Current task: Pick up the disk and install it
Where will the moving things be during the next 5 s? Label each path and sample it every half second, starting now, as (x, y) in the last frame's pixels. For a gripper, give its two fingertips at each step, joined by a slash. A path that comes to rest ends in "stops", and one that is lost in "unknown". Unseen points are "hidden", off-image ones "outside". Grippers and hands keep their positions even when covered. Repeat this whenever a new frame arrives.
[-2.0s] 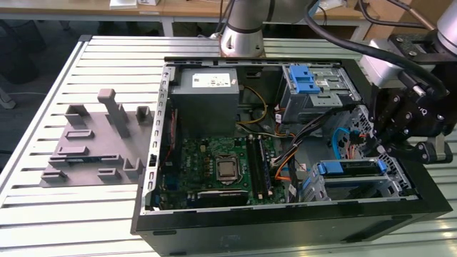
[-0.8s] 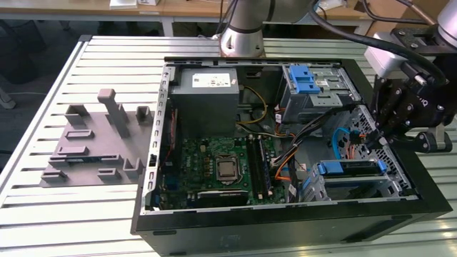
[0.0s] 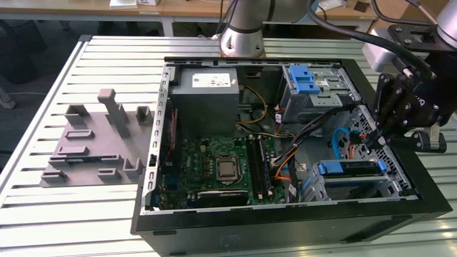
gripper: (374, 144)/(374, 144) (376, 141)/(376, 141) (378, 138)/(378, 138) (379, 136)/(379, 136) (379, 136)/(380, 136) (379, 134)/(379, 134) (377, 129)/(379, 135) (377, 129)/(378, 136) (376, 131)/(377, 137) stops

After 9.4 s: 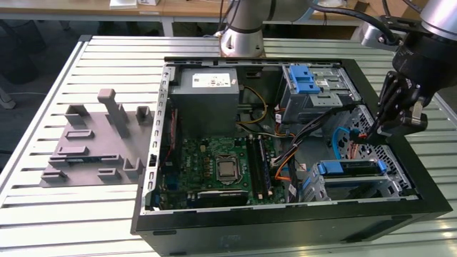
gripper: (375, 136)/(376, 139) (375, 137)/(376, 140) (375, 137)/(376, 140) (375, 139)/(376, 142) (373, 142)/(374, 145) (374, 143)/(375, 146) (372, 145)/(374, 148) stops

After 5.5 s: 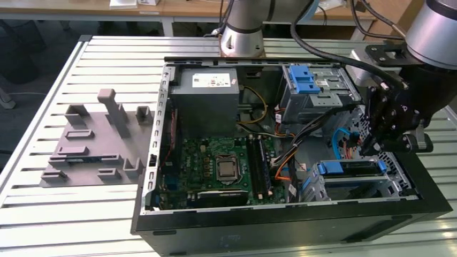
gripper: (370, 148)/(372, 151) (370, 151)/(371, 154) (369, 152)/(371, 156) (370, 154)/(372, 157) (370, 155)/(372, 159) stops

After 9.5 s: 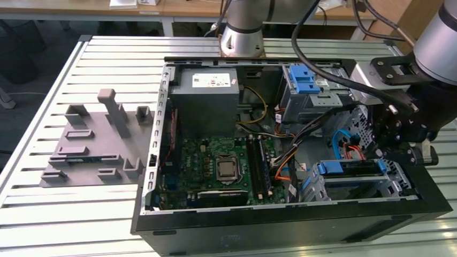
gripper: (373, 154)/(373, 154) (373, 154)/(373, 154) (371, 153)/(371, 154) (369, 153)/(369, 153) (365, 152)/(365, 152) (365, 148)/(366, 149) (364, 146)/(364, 146) (363, 145)/(363, 145) (363, 144)/(363, 144) (361, 141)/(361, 141) (360, 138)/(360, 139)

